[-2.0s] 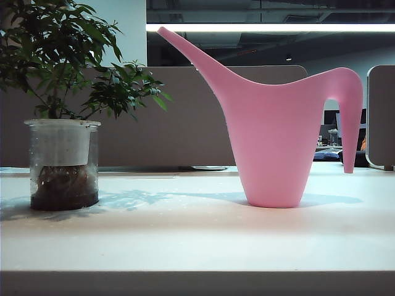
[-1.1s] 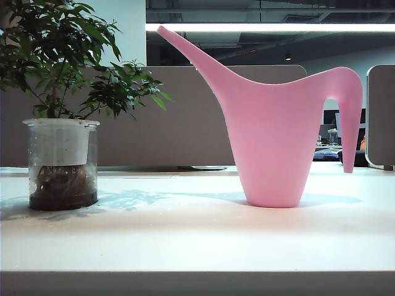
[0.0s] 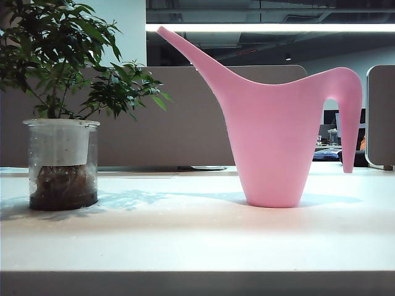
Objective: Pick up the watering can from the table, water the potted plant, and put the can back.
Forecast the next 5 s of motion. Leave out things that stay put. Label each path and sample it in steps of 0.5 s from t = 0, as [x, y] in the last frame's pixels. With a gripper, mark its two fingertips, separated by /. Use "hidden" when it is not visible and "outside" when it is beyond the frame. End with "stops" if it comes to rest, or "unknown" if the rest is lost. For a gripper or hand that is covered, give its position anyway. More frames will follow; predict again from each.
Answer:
pink watering can: [273, 125] [273, 125] [273, 125] [273, 125] [271, 122] [268, 118] [268, 118] [272, 117] [277, 116] [286, 48] [254, 22]
robot's right gripper: outside outside [373, 63]/outside [342, 120]/[392, 123] [334, 147]/[365, 148] [332, 126]/[364, 125] [329, 125]/[358, 128] [319, 127]/[345, 132] [325, 128]/[335, 130] [343, 61]/[354, 62] [310, 18]/[322, 15]

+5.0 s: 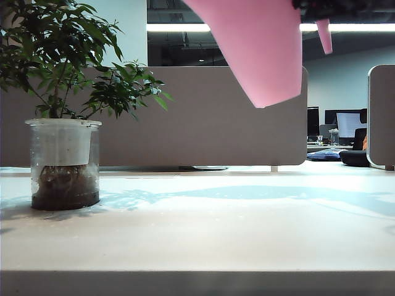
pink watering can: [255, 23] [242, 17] [237, 16] [229, 13] [229, 11] [237, 24] [268, 47] [265, 104] [258, 121] stops
robot's right gripper: [311, 20]/[323, 17] outside outside outside outside outside [328, 57]/[341, 58] [324, 114]/[338, 115] [316, 136]/[339, 139] [326, 108]/[347, 111] outside

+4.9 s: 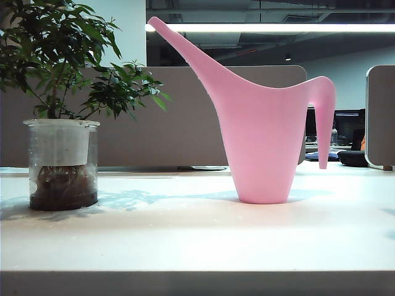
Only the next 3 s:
robot's left gripper: outside outside [3, 65]/[3, 65] outside outside outside outside

